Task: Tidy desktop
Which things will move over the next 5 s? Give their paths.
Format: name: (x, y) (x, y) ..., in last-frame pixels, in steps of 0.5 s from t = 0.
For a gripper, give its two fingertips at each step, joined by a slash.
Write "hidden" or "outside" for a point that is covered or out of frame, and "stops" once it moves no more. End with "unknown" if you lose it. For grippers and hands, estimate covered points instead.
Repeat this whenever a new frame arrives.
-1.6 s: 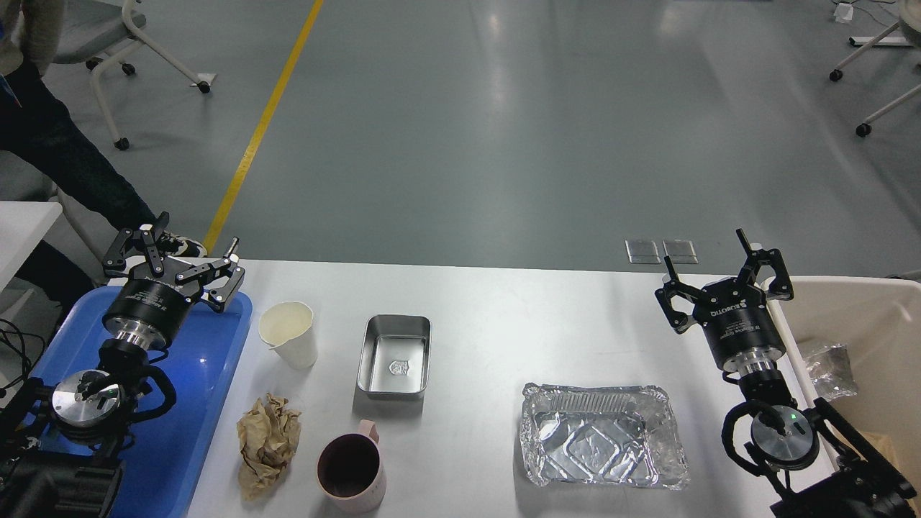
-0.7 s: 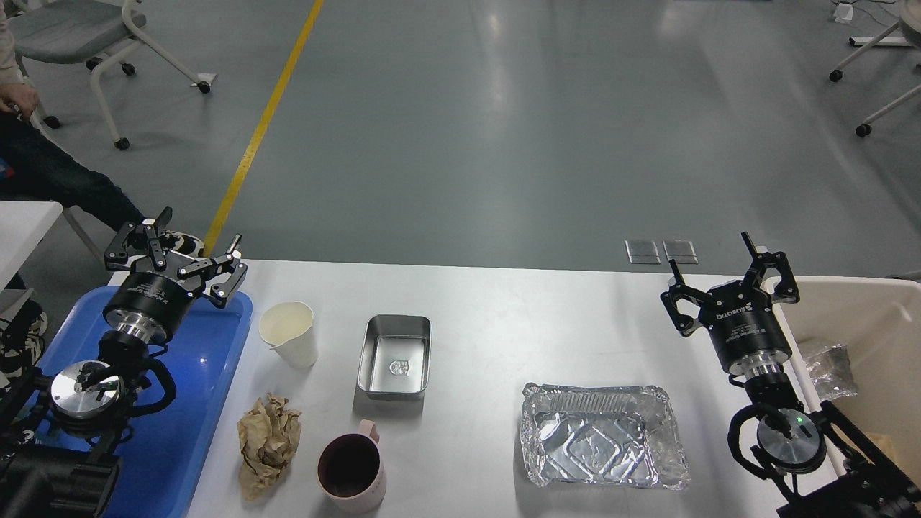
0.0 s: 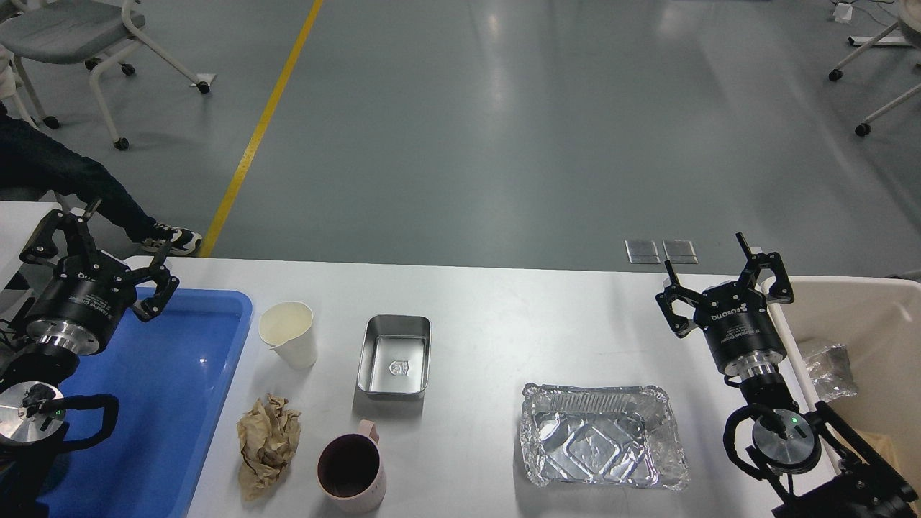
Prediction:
robot's left gripper: (105, 204)/(169, 243) (103, 241)/(134, 296) (99, 274)/(91, 333) (93, 278)/(62, 331) (91, 250)/(58, 301) (137, 258)/(110, 309) (225, 308)/(194, 351) (323, 363)/(286, 393) (339, 406)/(299, 434) (341, 443)/(301, 461) (330, 461)/(309, 470)

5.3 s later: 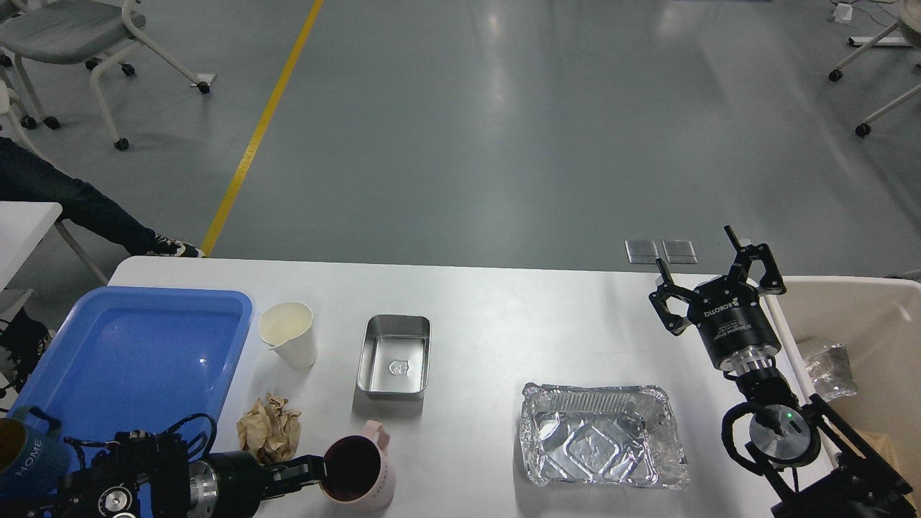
pink mug: (358, 469) (362, 451) (308, 389) (211, 355) (129, 382) (112, 419) (119, 444) (115, 462) (107, 466) stops
robot's left gripper: (330, 464)/(329, 464) (334, 460)/(334, 460) (281, 393)/(281, 393) (166, 345)/(166, 345) (69, 386)/(69, 386) (63, 422)/(63, 422) (76, 448)/(75, 448) (72, 467)/(70, 468) (84, 462)/(49, 477) (76, 442)/(26, 466) (67, 299)/(23, 330)

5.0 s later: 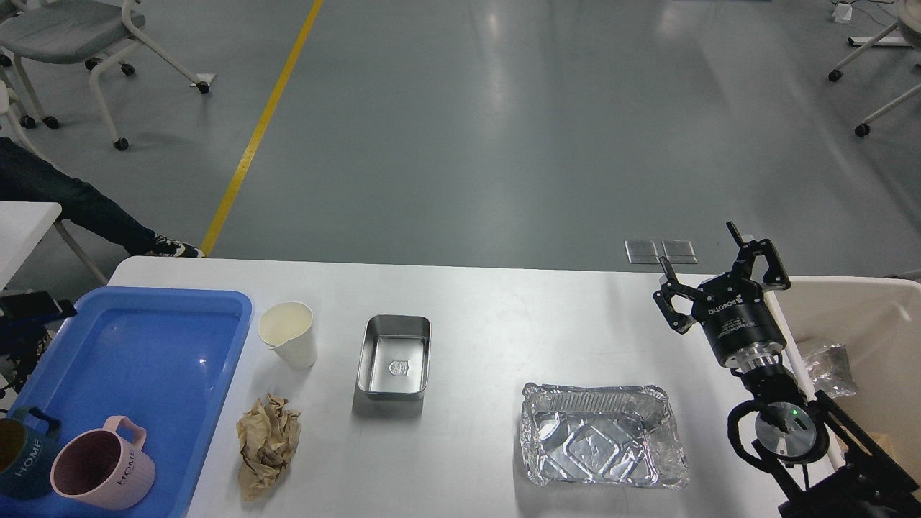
robot's left gripper: (67, 297)/(23, 328) (146, 231)/(108, 259) (163, 228)/(124, 255) (248, 262)/(215, 289) (335, 301)/(303, 324) (348, 330)/(314, 353) (364, 352)/(329, 374) (370, 360)/(336, 376) (365, 359)/(344, 369) (370, 370)/(360, 374) (380, 366)/(380, 366)

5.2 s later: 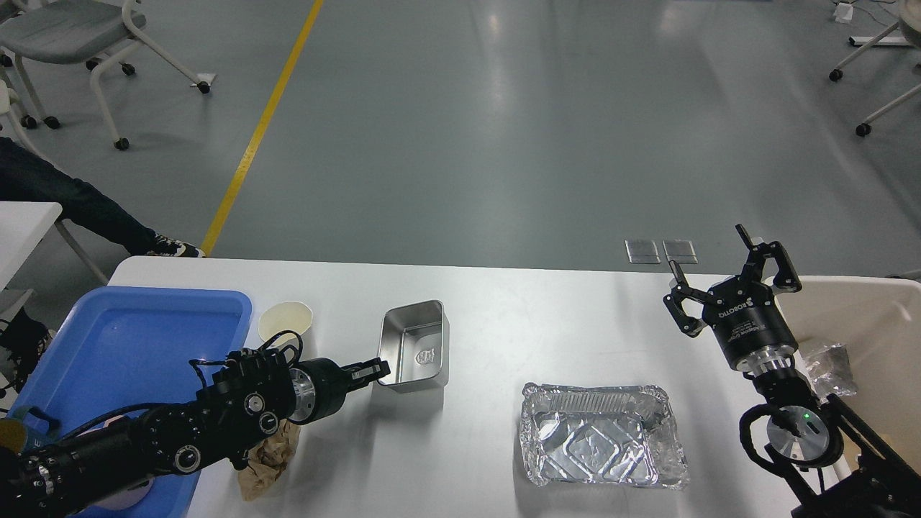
small steel tray: (414, 345) (412, 295) (317, 255) (201, 244) (142, 281) (119, 320) (140, 340) (165, 345) (178, 347) stops
robot's left gripper: (384, 357)/(384, 357) (377, 304)/(377, 304) (281, 267)/(281, 267) (130, 240)/(130, 240) (81, 300)/(81, 300) (76, 342)/(76, 342) (107, 365)/(106, 365) (150, 357)/(120, 370) (166, 312)/(121, 343) (119, 151)/(119, 205) (112, 128)/(162, 178)

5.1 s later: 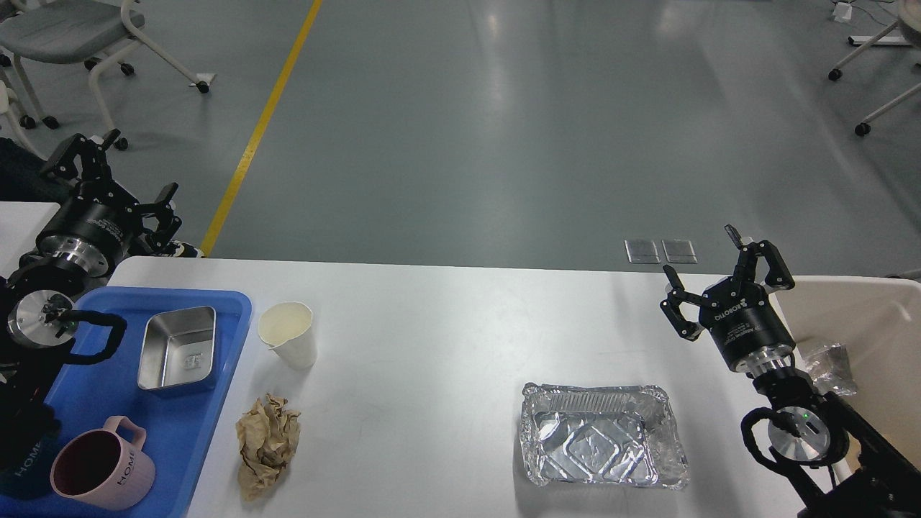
robot's left gripper: (118, 136)/(171, 185) (116, 177)/(172, 222) (122, 181)/(177, 227) (136, 189)/(188, 234) (148, 198)/(198, 244) (145, 206)/(195, 252) (144, 211)/(193, 256) (143, 216)/(192, 261) (142, 219)/(191, 264) (153, 224)/(199, 269) (154, 226)/(200, 272)
robot's right gripper: (725, 219)/(669, 256) (745, 201)/(728, 248) (725, 272)/(743, 304) (774, 311)/(823, 310) (821, 326)/(878, 315) (802, 336)/(858, 324) (798, 411)/(855, 396) (720, 420)/(769, 411) (663, 428)/(707, 420) (649, 443)/(693, 438) (628, 445)/(670, 440)

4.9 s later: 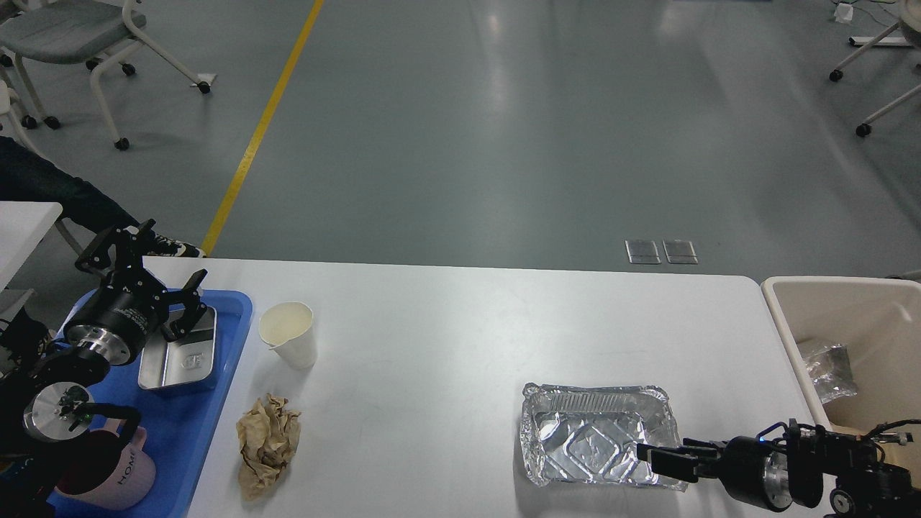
aluminium foil tray: (603, 436) (599, 436) (597, 435) (605, 431) (613, 426) (647, 392) (687, 357) (703, 334) (646, 336) (568, 350) (549, 350)
robot's left gripper: (154, 225)/(200, 270) (149, 230)/(195, 275) (147, 233)/(193, 277) (145, 236)/(191, 280) (148, 237)/(194, 282) (150, 237)/(196, 281) (154, 237)/(199, 282) (153, 239)/(197, 285) (160, 222)/(203, 271) (172, 205)/(214, 255) (132, 204)/(157, 262)
robot's right gripper: (630, 444)/(672, 439) (620, 446)/(644, 442) (632, 444)/(648, 442) (648, 452)/(648, 452) (654, 445)/(654, 445) (671, 416)/(671, 416) (720, 373)/(720, 373) (765, 347)/(765, 347) (683, 348)/(683, 348) (614, 354)/(614, 354) (592, 354)/(592, 354)

